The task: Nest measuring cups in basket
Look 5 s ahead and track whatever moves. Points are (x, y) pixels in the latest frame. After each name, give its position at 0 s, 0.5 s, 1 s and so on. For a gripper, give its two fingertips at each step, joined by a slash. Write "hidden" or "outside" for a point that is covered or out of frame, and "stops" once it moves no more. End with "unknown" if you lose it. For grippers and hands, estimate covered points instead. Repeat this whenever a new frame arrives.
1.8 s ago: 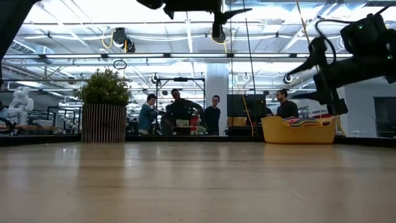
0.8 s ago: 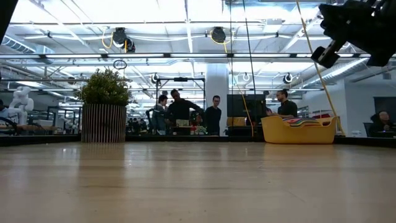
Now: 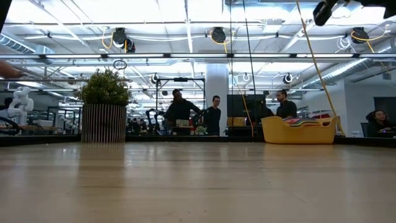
robot's left gripper: outside outside outside outside (203, 10)/(203, 9) (192, 32)/(192, 31) (179, 25)/(179, 24) (177, 34)/(177, 34) (169, 46)/(169, 46) (142, 52)/(142, 52) (131, 69)/(131, 69)
robot's right gripper: outside outside outside (313, 13)/(313, 13) (300, 30)/(300, 30) (296, 64)/(296, 64) (294, 75)/(294, 75) (298, 73)/(298, 73) (306, 62)/(306, 62) (310, 68)/(310, 68) (310, 68)/(310, 68)

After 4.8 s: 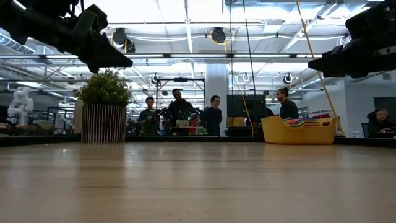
robot's left gripper: (134, 64)/(134, 64) (127, 78)/(127, 78) (121, 74)/(121, 74) (118, 77)/(118, 77) (117, 75)/(117, 75) (117, 74)/(117, 74) (117, 72)/(117, 72) (116, 73)/(116, 73) (114, 75)/(114, 75) (110, 50)/(110, 50) (99, 40)/(99, 40)
robot's right gripper: (310, 70)/(310, 70) (313, 58)/(313, 58) (311, 56)/(311, 56) (313, 53)/(313, 53) (315, 53)/(315, 53) (308, 58)/(308, 58) (308, 66)/(308, 66) (308, 64)/(308, 64) (308, 66)/(308, 66) (306, 49)/(306, 49) (306, 48)/(306, 48)

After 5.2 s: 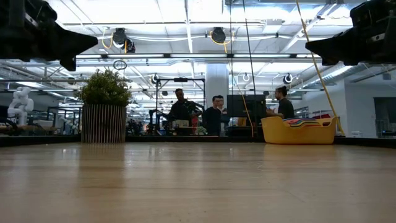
robot's left gripper: (98, 40)/(98, 40) (89, 51)/(89, 50) (97, 58)/(97, 57) (98, 58)/(97, 56) (98, 58)/(96, 56) (100, 59)/(99, 58) stops

